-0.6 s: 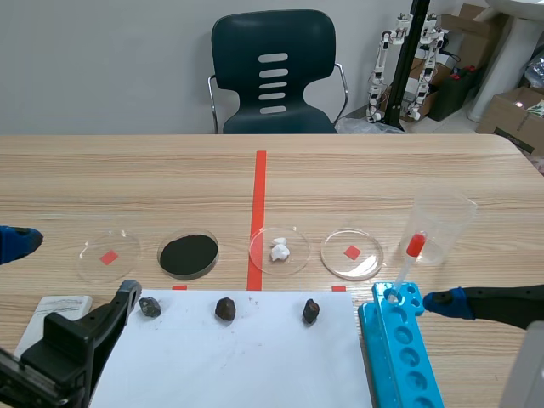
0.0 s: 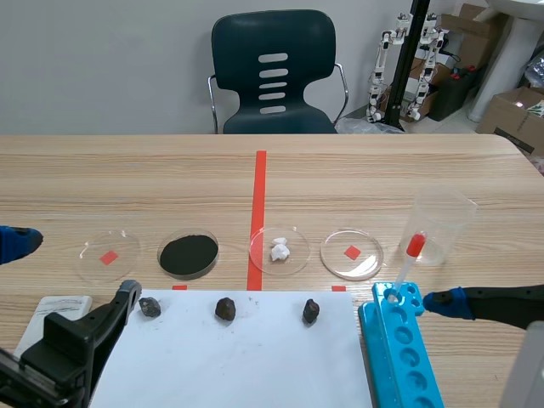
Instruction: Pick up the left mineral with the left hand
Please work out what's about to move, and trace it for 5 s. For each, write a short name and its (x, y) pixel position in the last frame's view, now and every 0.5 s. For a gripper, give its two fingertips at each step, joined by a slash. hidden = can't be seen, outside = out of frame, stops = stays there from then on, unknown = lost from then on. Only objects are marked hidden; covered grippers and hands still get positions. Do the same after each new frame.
robot's left gripper: (39, 244)/(124, 283) (39, 248)/(123, 287) (52, 283)/(129, 318) (62, 335)/(141, 344) (103, 311)/(180, 311) (113, 317)/(188, 307) (123, 302)/(193, 293) (120, 303)/(188, 297) (119, 308)/(186, 304) (142, 306)/(175, 304) (153, 303)/(174, 301)

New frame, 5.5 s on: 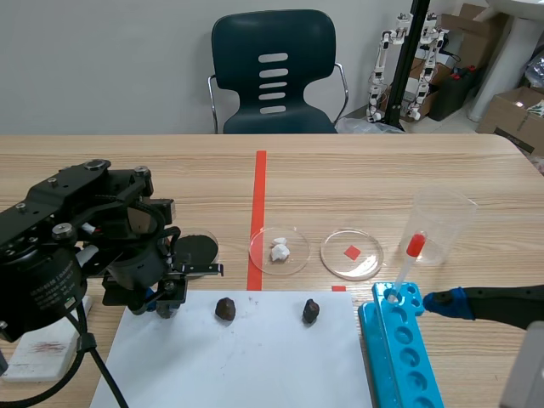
dark gray mineral: (156, 306) (153, 305) (147, 304) hidden hidden (97, 292) (95, 300) stops
robot's left gripper: (157, 303)/(170, 302) (156, 303)/(169, 302) (140, 285)/(153, 284) (107, 274)/(121, 273) (91, 262)/(106, 265) (87, 294)/(103, 301) (85, 299)/(102, 307) stops

